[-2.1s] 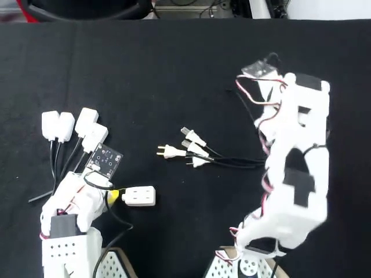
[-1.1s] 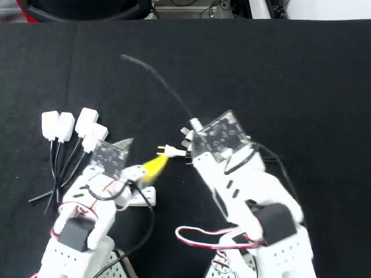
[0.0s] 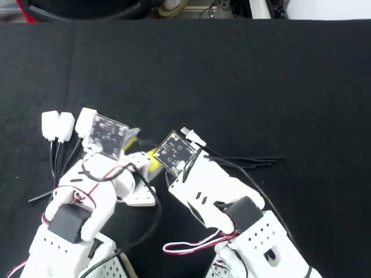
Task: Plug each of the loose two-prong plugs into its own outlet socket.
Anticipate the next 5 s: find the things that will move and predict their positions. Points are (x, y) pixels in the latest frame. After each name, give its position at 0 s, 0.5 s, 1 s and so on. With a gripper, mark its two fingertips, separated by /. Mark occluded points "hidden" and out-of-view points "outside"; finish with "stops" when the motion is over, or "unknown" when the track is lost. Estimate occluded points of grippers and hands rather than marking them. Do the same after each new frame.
white two-prong plug with black cord: hidden hidden (173, 144) (158, 151) (155, 154) (176, 152) hidden hidden (194, 182) stops
left gripper: (140, 129)/(162, 147) (127, 136)/(161, 156) (115, 156)/(143, 164) (122, 144)/(151, 156) (116, 142)/(148, 150) (95, 148)/(130, 153) (68, 153)/(101, 152) stops
right gripper: (166, 158)/(172, 150) (163, 167)/(169, 158) (162, 143)/(166, 136) (146, 148)/(152, 141) (144, 150)/(150, 144) (172, 154)/(179, 148) (197, 178)/(207, 167) (196, 178)/(209, 164) (193, 184)/(207, 169) (190, 188)/(202, 173) (188, 187)/(197, 175)

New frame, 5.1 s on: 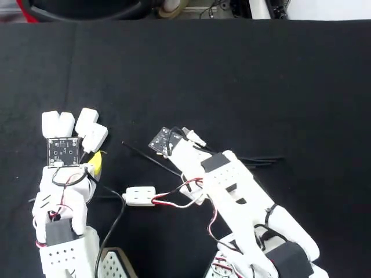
white two-prong plug with black cord: (191, 181) (190, 185) (194, 186) hidden (172, 144) (165, 151) (164, 162) (158, 172) hidden hidden hidden
left gripper: (68, 153)/(101, 152) (68, 153)/(101, 152) (68, 153)/(101, 152) (84, 157)/(115, 160) (141, 148)/(170, 166) (137, 147)/(164, 165) (117, 137)/(150, 144) (78, 133)/(114, 131) (96, 156)/(121, 168) (114, 179)/(129, 204) (131, 181)/(129, 215)
right gripper: (188, 187)/(197, 176) (187, 190)/(194, 182) (191, 191)/(198, 182) (178, 137)/(185, 130) (163, 147)/(174, 141) (156, 153)/(168, 149) (155, 160)/(163, 155) (150, 173)/(158, 166) (183, 163)/(190, 155) (217, 152)/(221, 145) (227, 152)/(231, 144)

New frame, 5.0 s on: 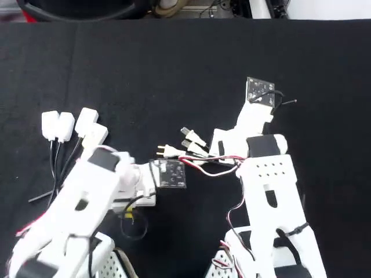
white outlet socket with black cord: (139, 196) (139, 196) hidden hidden hidden (172, 176) (172, 176) (172, 176) (174, 174) (173, 175) (201, 184)
left gripper: (131, 181)/(129, 215) (139, 185)/(137, 213) (150, 174)/(155, 189) (135, 164)/(149, 178) (120, 153)/(143, 168) (105, 143)/(137, 157) (78, 172)/(106, 177) (73, 177)/(100, 182) stops
right gripper: (227, 152)/(231, 144) (227, 152)/(230, 144) (227, 152)/(230, 144) (219, 157)/(222, 148) (211, 161)/(214, 152) (203, 165)/(206, 156) (187, 170)/(187, 161) (180, 174)/(179, 164) (182, 174)/(182, 165) (181, 175)/(181, 166) (210, 183)/(210, 174)

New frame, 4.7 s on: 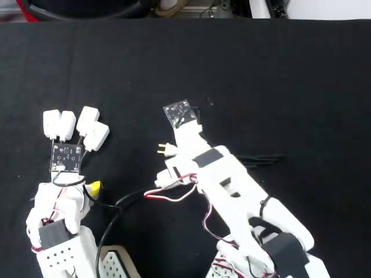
white outlet socket with black cord: (172, 176) (221, 189) (254, 185) (288, 181) (292, 180) stops
right gripper: (180, 176)/(180, 167) (230, 188)/(231, 178) (263, 185)/(265, 175) (296, 182)/(300, 172) (301, 181)/(305, 172) (300, 182)/(303, 172) (300, 183)/(304, 173) (299, 183)/(303, 173) (298, 183)/(302, 174) (300, 184)/(303, 175) (301, 185)/(306, 176)

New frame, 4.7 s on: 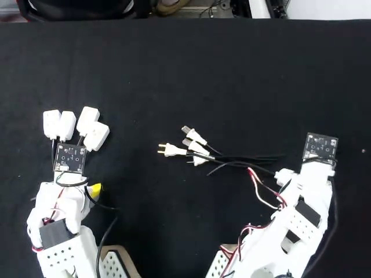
white outlet socket with black cord: (292, 180) (293, 180) (295, 182) (294, 192) (306, 180) (345, 162) (351, 168) stops
right gripper: (300, 185)/(304, 175) (301, 185)/(307, 177) (303, 186)/(309, 178) (304, 194)/(309, 186) (317, 182)/(321, 174) (358, 162)/(356, 153) (369, 165)/(361, 156) (370, 168)/(360, 155) (300, 161)/(297, 147) (212, 151)/(218, 137) (175, 152)/(183, 137)

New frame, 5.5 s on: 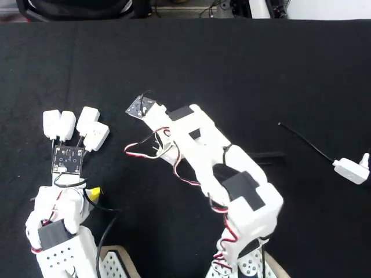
white two-prong plug with black cord: (168, 153) (171, 160) (170, 163) (170, 169) (170, 169) (170, 169) (170, 169) (171, 169) (173, 166) (177, 154) (181, 143)
right gripper: (170, 160)/(176, 145) (176, 165)/(175, 152) (175, 167)/(175, 154) (176, 169)/(174, 153) (178, 171)/(178, 155) (179, 173)/(181, 158) (176, 174)/(179, 160) (187, 169)/(191, 155) (190, 165)/(193, 153) (183, 159)/(184, 150) (188, 148)/(190, 139)

